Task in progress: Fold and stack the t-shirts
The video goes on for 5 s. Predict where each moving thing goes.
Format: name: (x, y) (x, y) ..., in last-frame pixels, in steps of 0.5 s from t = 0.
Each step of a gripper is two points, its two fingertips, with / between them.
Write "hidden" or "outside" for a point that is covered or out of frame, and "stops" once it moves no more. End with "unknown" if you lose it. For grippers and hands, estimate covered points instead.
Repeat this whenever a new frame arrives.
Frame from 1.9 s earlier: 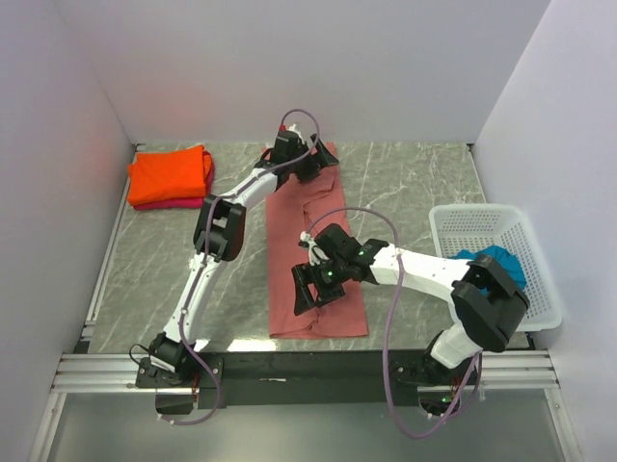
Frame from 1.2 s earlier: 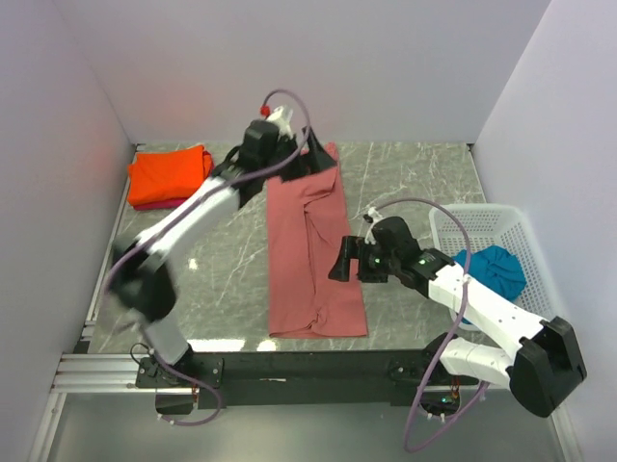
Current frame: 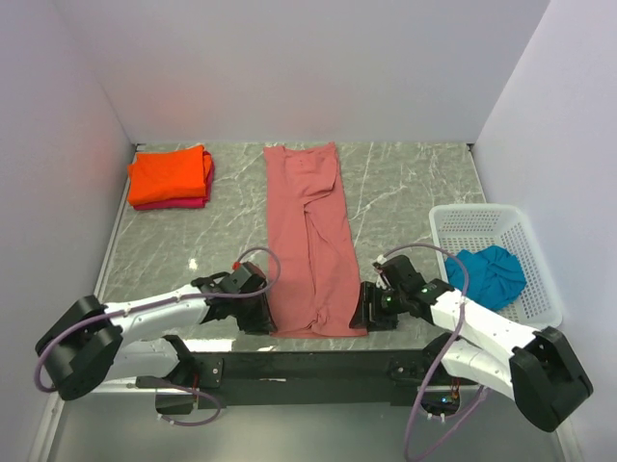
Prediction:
dusty pink t-shirt: (311, 246) (311, 244) (309, 222) (308, 207) (308, 205) (308, 205) (308, 205) (308, 205) (308, 205) (307, 213) (305, 238)
robot's left gripper: (269, 332)/(276, 330) (273, 323)/(273, 323) (275, 261)/(275, 261) (281, 214)/(281, 214) (278, 205)/(278, 205) (271, 212)/(280, 205) (255, 225)/(280, 207) (262, 259)/(280, 249) (265, 261)/(274, 256) (270, 264)/(270, 264) (263, 278)/(263, 278)
robot's right gripper: (350, 326)/(365, 329) (356, 317)/(356, 317) (345, 249)/(345, 249) (343, 207)/(343, 207) (342, 202)/(342, 202) (338, 201)/(345, 204) (338, 210)/(357, 217) (347, 252)/(361, 257) (350, 254)/(355, 256) (352, 263)/(352, 263) (360, 282)/(360, 282)

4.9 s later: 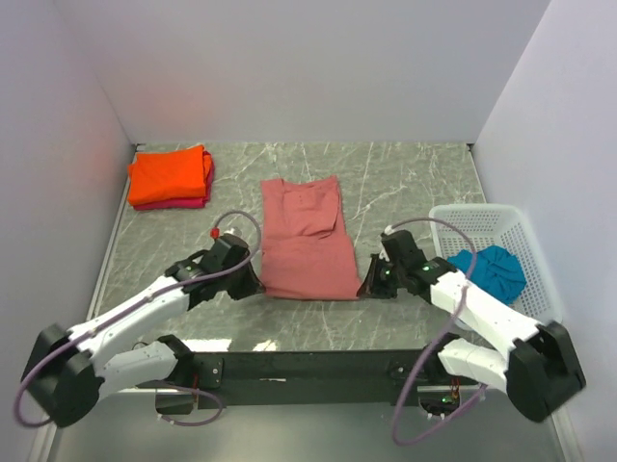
dusty pink t-shirt: (306, 243) (305, 220) (300, 214) (298, 207) (298, 207) (298, 207) (297, 207) (267, 200) (225, 187) (206, 172) (195, 160)
robot's left gripper: (263, 288)/(263, 288) (256, 225)/(256, 225) (253, 186)/(253, 186) (248, 177)/(264, 167) (238, 178)/(264, 168) (249, 205)/(274, 199) (268, 200)/(269, 200) (237, 194)/(237, 194) (193, 169)/(194, 169) (186, 145)/(186, 145) (182, 128)/(182, 128)
robot's right gripper: (358, 294)/(358, 294) (364, 223)/(364, 223) (352, 188)/(352, 188) (342, 170)/(344, 172) (349, 170)/(368, 181) (360, 206)/(381, 214) (367, 214)/(389, 222) (374, 222)/(398, 228) (380, 220)/(406, 226) (381, 221)/(407, 227) (379, 225)/(404, 231)

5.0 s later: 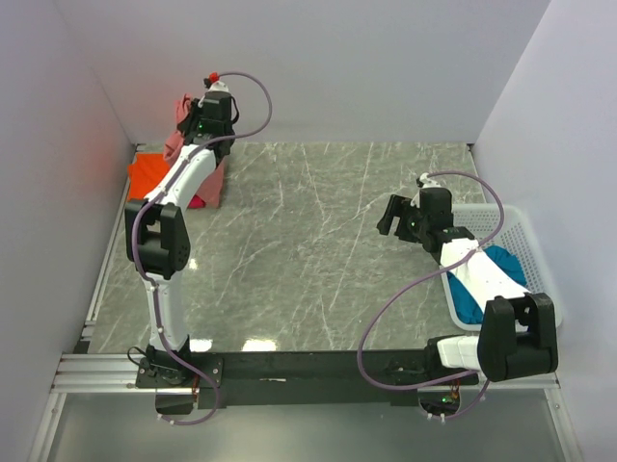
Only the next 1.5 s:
dusty pink t-shirt: (195, 159) (176, 159) (170, 169) (170, 170)
robot's left gripper: (181, 127)/(181, 127) (151, 128)/(151, 128) (115, 141)/(146, 137) (167, 150)/(199, 132)
robot's right gripper: (379, 225)/(404, 231) (379, 226)/(404, 232) (380, 224)/(406, 230) (387, 214)/(414, 221)

